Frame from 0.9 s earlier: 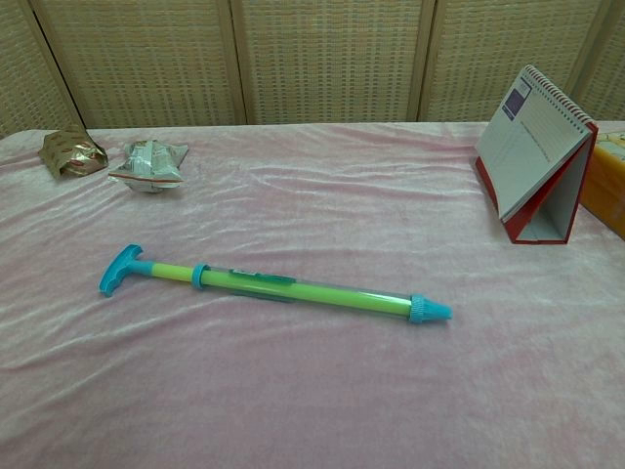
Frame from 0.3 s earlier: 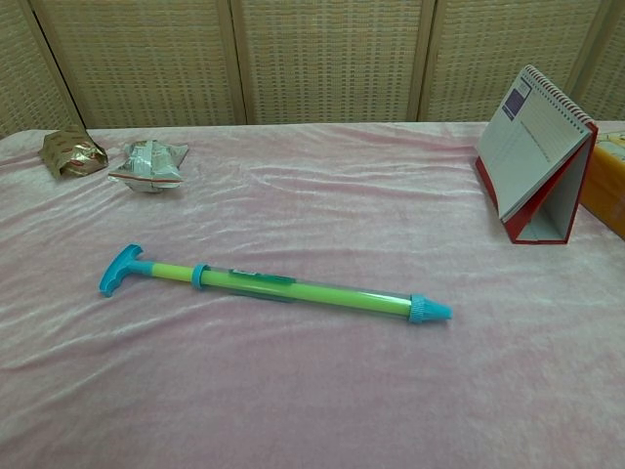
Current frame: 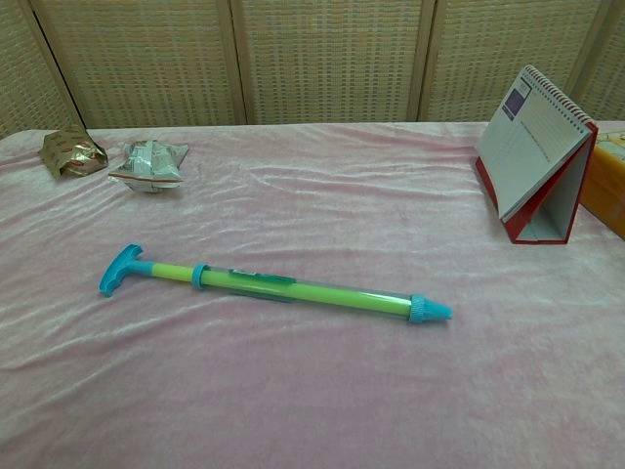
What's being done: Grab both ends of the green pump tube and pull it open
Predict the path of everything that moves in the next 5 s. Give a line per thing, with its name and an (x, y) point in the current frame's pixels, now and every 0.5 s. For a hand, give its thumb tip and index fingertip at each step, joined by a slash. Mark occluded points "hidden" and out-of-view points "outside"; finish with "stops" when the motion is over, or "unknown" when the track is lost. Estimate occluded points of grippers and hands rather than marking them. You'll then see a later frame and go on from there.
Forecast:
green and blue pump tube: (274, 287) (274, 287) (274, 287) (274, 287) (274, 287) (274, 287) (271, 290) (255, 286) (224, 252) (217, 189) (232, 173)
left robot hand: outside outside (8, 224)/(32, 195) (55, 241)/(78, 216) (106, 260)/(126, 237) (134, 274)/(153, 251) (144, 281)/(156, 263) (131, 272)/(140, 256) (97, 237)/(105, 220) (78, 184)/(84, 164) (91, 179)/(97, 159)

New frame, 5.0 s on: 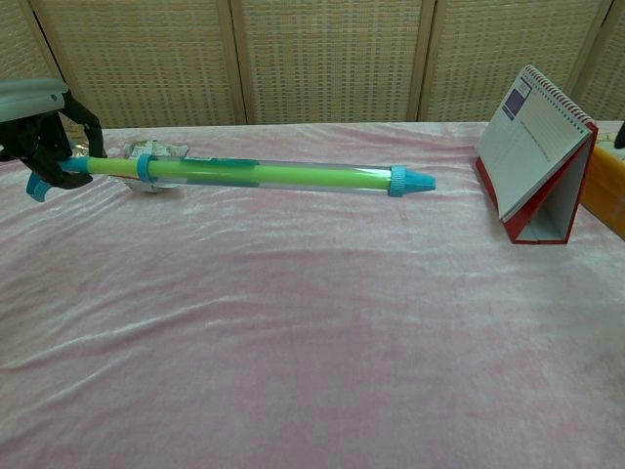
green and blue pump tube: (232, 173) (241, 179) (272, 183) (302, 177) (311, 176) (314, 172) (321, 173) (318, 168) (320, 158) (315, 207) (306, 255)
left robot hand: (91, 179)/(97, 159) (98, 180)/(103, 161) (126, 189)/(132, 168) (153, 185)/(158, 164) (159, 183)/(163, 162) (153, 184)/(158, 163) (130, 188)/(135, 166) (72, 186)/(77, 163) (32, 183)/(37, 161) (28, 212)/(56, 182) (11, 169)/(37, 130)
right robot hand: (623, 205)/(617, 147) (495, 210)/(479, 153) (469, 206)/(463, 162) (458, 208)/(454, 165) (462, 208)/(458, 167) (479, 195)/(481, 158) (516, 195)/(519, 160) (571, 189)/(573, 153) (603, 176)/(604, 141) (606, 211)/(597, 151) outside

